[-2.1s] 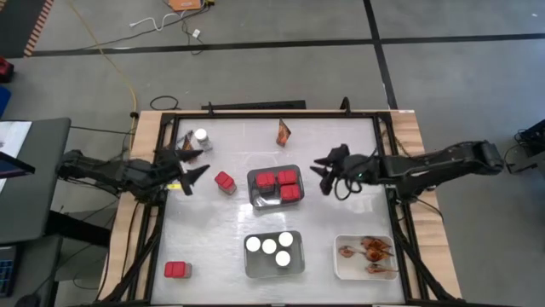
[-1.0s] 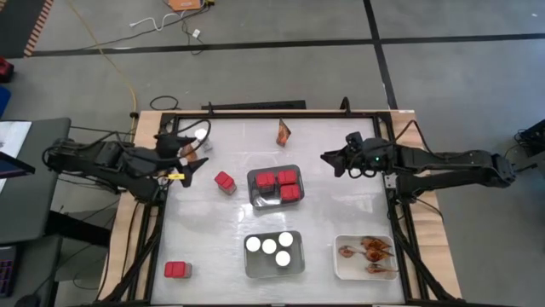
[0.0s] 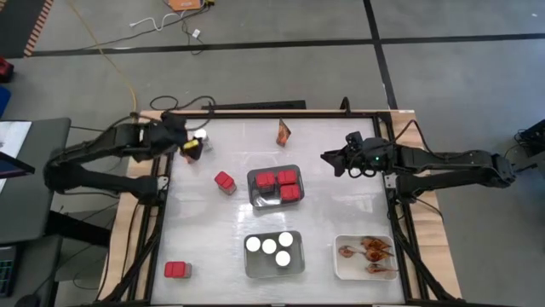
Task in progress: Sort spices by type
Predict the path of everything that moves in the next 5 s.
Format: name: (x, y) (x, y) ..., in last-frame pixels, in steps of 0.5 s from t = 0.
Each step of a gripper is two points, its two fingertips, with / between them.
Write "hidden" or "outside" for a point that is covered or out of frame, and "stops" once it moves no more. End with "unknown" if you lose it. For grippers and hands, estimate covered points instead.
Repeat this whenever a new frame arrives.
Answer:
robot's left gripper: (183, 127)/(202, 138) (190, 121)/(206, 135) (197, 122)/(207, 139) (199, 123)/(208, 138) (201, 127)/(209, 142) (202, 128)/(209, 142) (202, 134)/(207, 145) (199, 139)/(203, 147) (208, 151)/(217, 157) (223, 187)/(234, 188) (234, 206)/(246, 209)
robot's right gripper: (321, 155)/(324, 153) (321, 155)/(324, 152) (321, 155)/(324, 153) (321, 155)/(324, 153) (321, 155)/(324, 153) (321, 155)/(324, 153) (320, 155)/(324, 153) (320, 155)/(324, 153) (321, 155)/(324, 153) (325, 158)/(329, 153) (327, 169)/(326, 165)

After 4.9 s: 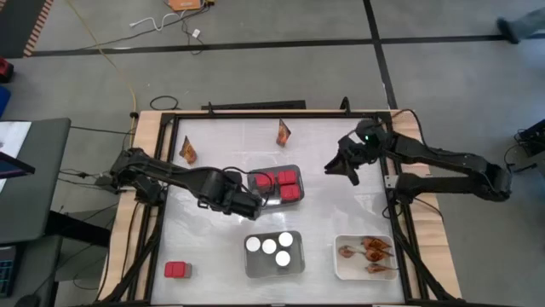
robot's left gripper: (231, 205)/(243, 207) (245, 223)/(256, 223) (256, 259)/(268, 259) (255, 269)/(267, 270) (255, 268)/(267, 268) (257, 264)/(270, 263) (257, 263)/(270, 263) (258, 264)/(272, 264) (257, 264)/(273, 263) (249, 259)/(267, 260) (251, 220)/(264, 232)
robot's right gripper: (325, 172)/(324, 167) (332, 161)/(331, 157) stops

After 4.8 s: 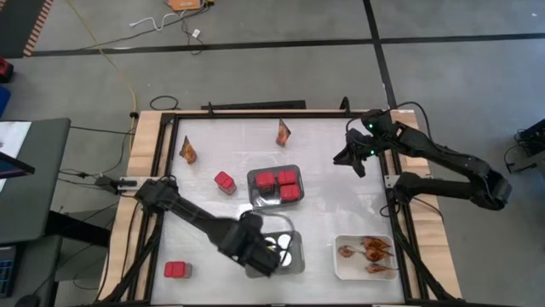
robot's left gripper: (243, 242)/(261, 248) (260, 189)/(268, 206) (290, 153)/(296, 168) (282, 133)/(290, 146) (258, 131)/(267, 143) (228, 134)/(238, 145) (214, 139)/(223, 149) (208, 140)/(218, 150) (208, 141)/(218, 149) (224, 156)/(226, 170) (225, 163)/(220, 178)
robot's right gripper: (333, 163)/(333, 159) (332, 161)/(333, 158) (330, 156)/(331, 153) (327, 150)/(328, 147) (327, 148)/(328, 145) (329, 139)/(331, 136) (331, 134)/(335, 130) (331, 134)/(340, 127) stops

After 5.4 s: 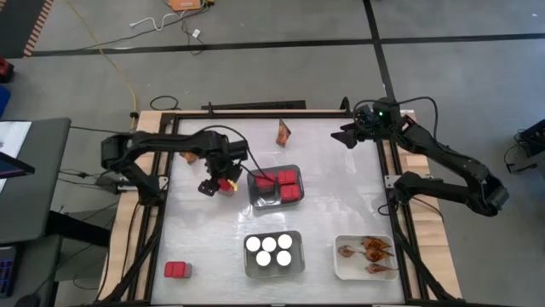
red-lidded spice container: (226, 184) (224, 179) (227, 169) (258, 165) (272, 181) (271, 192) stops
robot's left gripper: (224, 176)/(217, 189) (222, 179)/(217, 189) (220, 160)/(218, 172) (253, 162)/(254, 174) (264, 182)/(266, 194) (264, 186)/(266, 198) (265, 192)/(267, 203) (270, 188)/(271, 204) (266, 182)/(269, 198) (253, 183)/(257, 200) (254, 184)/(257, 201)

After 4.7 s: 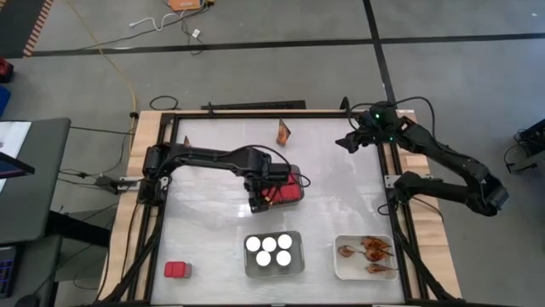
orange spice packet: (283, 133) (283, 133) (283, 133) (283, 133) (283, 133) (283, 133) (283, 133) (283, 133) (283, 133) (287, 133) (313, 152)
robot's left gripper: (255, 184)/(257, 201) (258, 184)/(261, 200) (264, 183)/(267, 199) (255, 180)/(259, 196) (245, 155)/(252, 171) (218, 140)/(230, 151) (197, 122)/(211, 132) (201, 126)/(212, 135) (201, 128)/(212, 138) (198, 132)/(210, 142) (198, 131)/(209, 142)
robot's right gripper: (335, 141)/(346, 135) (335, 141)/(346, 135) (335, 141)/(346, 135) (335, 142)/(346, 136) (335, 141)/(346, 135) (334, 138)/(345, 134) (307, 132)/(318, 123) (277, 125)/(292, 118) (278, 138)/(291, 132) (282, 132)/(282, 132) (314, 141)/(314, 141)

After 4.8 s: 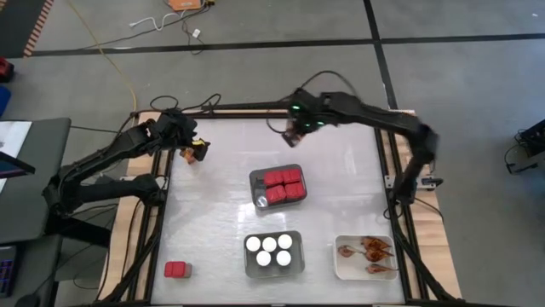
orange spice packet: (293, 131) (344, 184) (368, 241) (372, 264) (364, 267) (358, 269) (355, 268) (353, 266) hidden hidden hidden
robot's right gripper: (293, 129)/(293, 129) (348, 177)/(348, 177) (374, 241)/(374, 241) (375, 267)/(375, 267) (364, 264)/(364, 264) (355, 266)/(355, 266) (351, 265)/(351, 265) (349, 258)/(349, 257) (347, 256)/(347, 256) (351, 260)/(352, 257) (351, 259)/(352, 256)

